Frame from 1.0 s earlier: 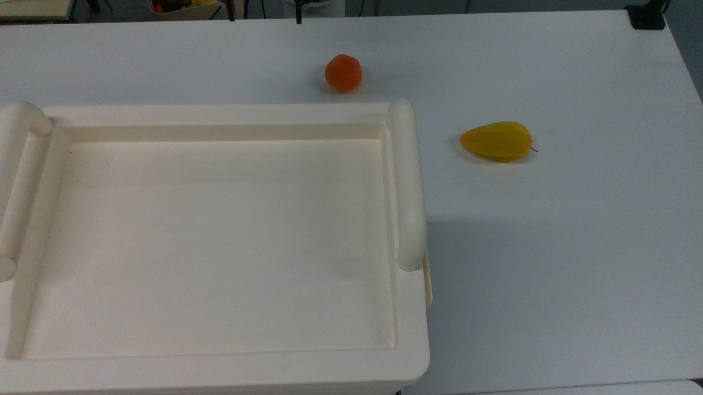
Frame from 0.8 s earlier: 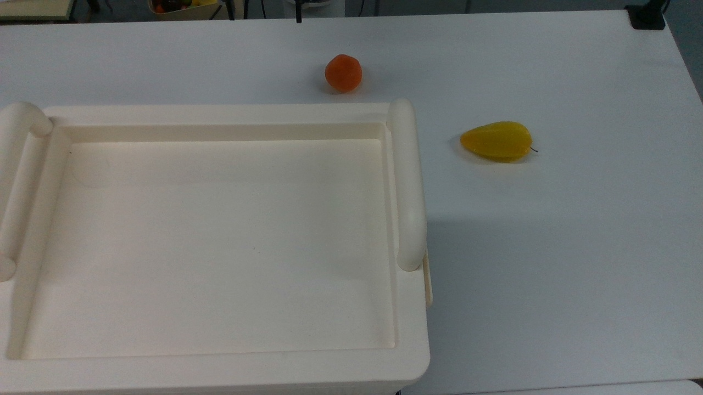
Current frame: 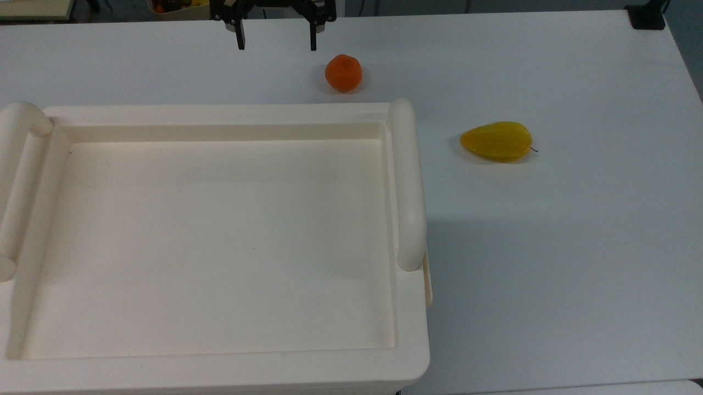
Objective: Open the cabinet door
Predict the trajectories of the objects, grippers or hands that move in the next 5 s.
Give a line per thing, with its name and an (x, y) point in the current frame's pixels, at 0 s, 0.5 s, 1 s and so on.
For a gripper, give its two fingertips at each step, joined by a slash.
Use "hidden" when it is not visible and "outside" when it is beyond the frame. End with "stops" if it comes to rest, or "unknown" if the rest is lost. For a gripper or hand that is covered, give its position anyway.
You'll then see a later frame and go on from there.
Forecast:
cream cabinet door: hidden hidden hidden hidden hidden hidden (247, 136) (244, 128) (243, 125) (242, 123) (225, 104)
gripper: (247, 46)/(311, 46) (273, 97)/(344, 97) (299, 136)/(368, 135) (316, 154)/(358, 153) (340, 155)/(353, 155) (339, 145)/(350, 145) (328, 115)/(344, 115) (285, 50)/(356, 51) (283, 46)/(367, 46) (303, 97)/(382, 95) (287, 65)/(362, 66)

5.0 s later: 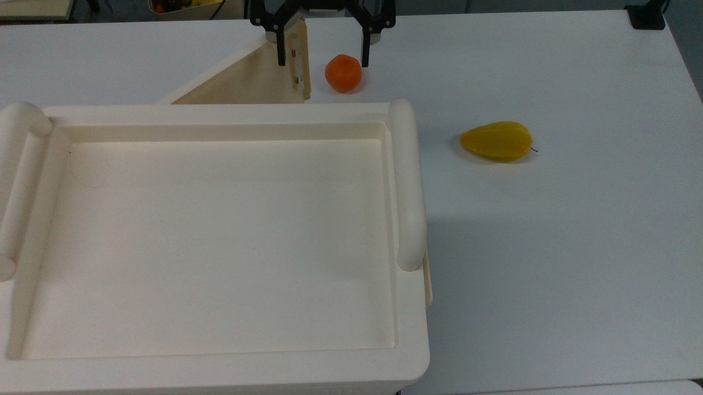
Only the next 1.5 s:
cream cabinet door: (224, 103) (186, 87) (136, 79) (105, 82)
gripper: (286, 63)/(361, 64) (234, 17)/(304, 21) (241, 25)/(306, 25) (252, 43)/(312, 44)

